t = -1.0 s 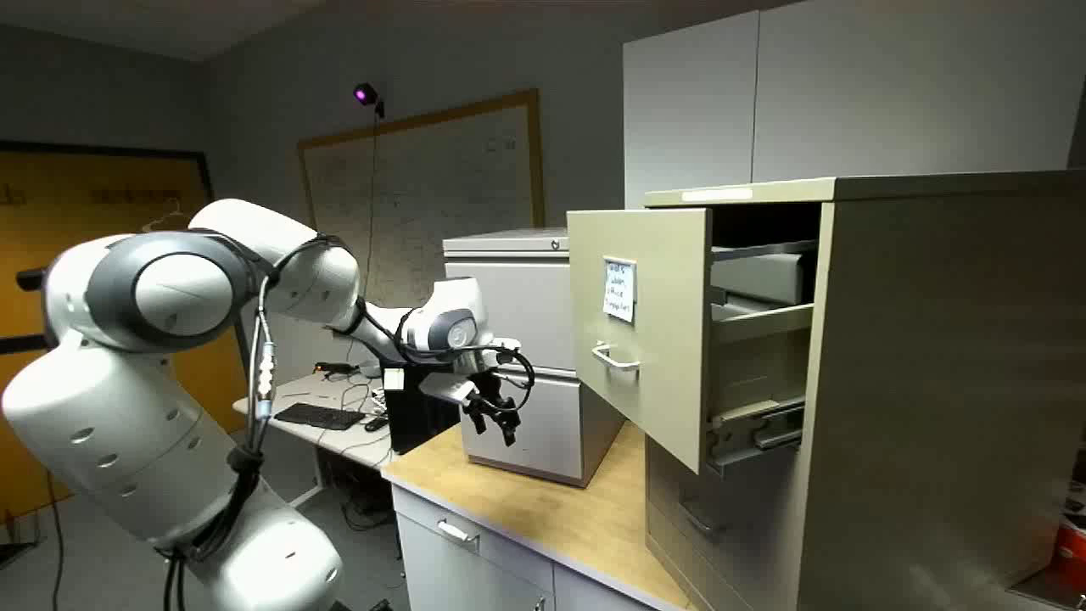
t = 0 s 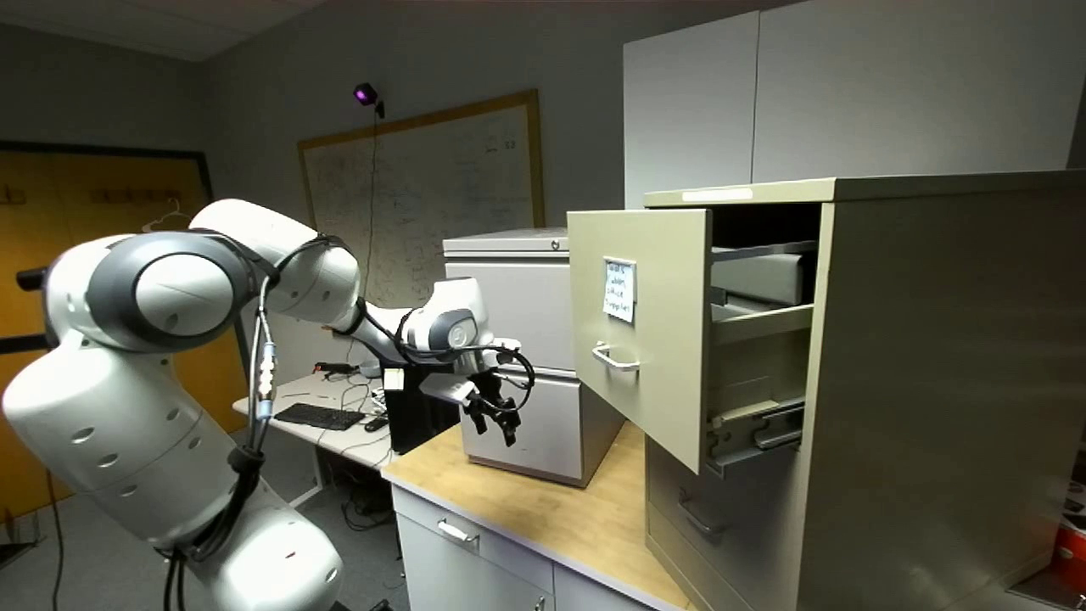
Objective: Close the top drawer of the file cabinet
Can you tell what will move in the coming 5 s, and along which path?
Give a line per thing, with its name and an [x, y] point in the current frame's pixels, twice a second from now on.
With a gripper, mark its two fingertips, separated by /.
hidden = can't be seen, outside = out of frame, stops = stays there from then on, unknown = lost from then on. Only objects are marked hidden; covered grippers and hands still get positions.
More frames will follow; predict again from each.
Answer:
beige file drawer with paper label: [682, 328] [682, 328] [682, 328] [682, 328] [683, 328] [684, 328] [685, 328] [694, 325] [704, 321] [715, 317] [724, 315]
gripper: [511, 445]/[484, 434] [514, 424]/[491, 414] [525, 395]/[515, 387] [542, 363]/[542, 363] [553, 322]/[553, 322] [573, 311]/[573, 311] [589, 309]/[589, 308] [595, 309]/[595, 309] [613, 310]/[613, 310] [628, 313]/[627, 313] [641, 320]/[641, 320]

